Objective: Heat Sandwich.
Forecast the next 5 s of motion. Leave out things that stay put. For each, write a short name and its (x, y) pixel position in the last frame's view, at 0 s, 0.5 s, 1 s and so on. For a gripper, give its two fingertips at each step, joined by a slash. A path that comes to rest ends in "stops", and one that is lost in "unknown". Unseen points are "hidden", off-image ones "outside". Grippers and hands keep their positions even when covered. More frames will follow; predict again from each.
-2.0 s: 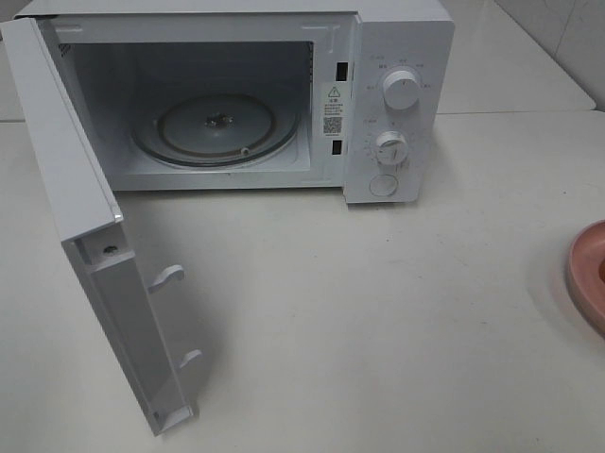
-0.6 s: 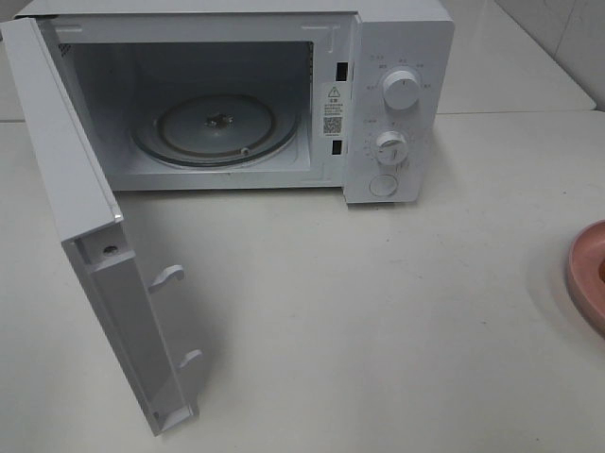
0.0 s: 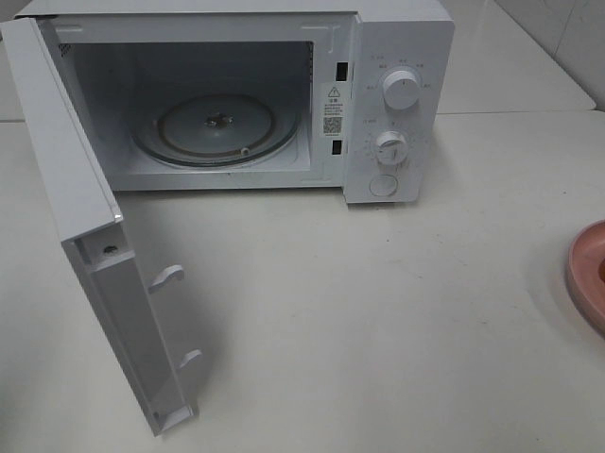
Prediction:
white microwave door: (95, 222) (95, 222) (95, 222) (95, 222) (100, 219) (125, 204) (157, 171) (194, 126) (193, 119) (192, 115) (192, 112)
black robot gripper: outside outside outside outside outside (81, 189)/(67, 140) (136, 174)/(112, 129) (227, 148)/(188, 111) (274, 110)/(227, 81) (312, 105)/(264, 77) (339, 104)/(291, 74)

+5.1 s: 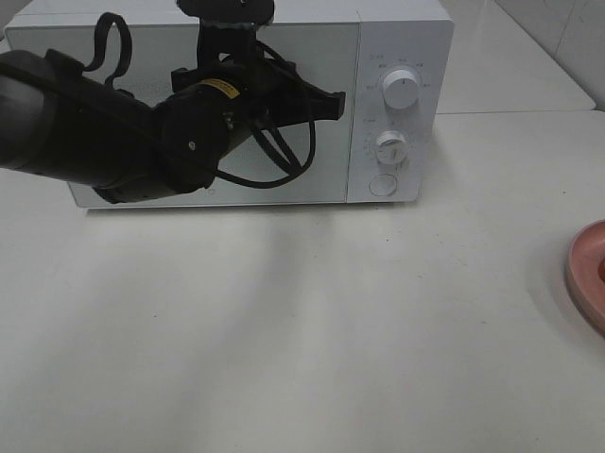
black robot gripper: (342, 105)/(295, 74) (339, 144)/(304, 112) (336, 184)/(314, 150) (333, 224)/(323, 189) (268, 309)/(262, 261) (140, 294)/(145, 235) outside outside outside outside outside

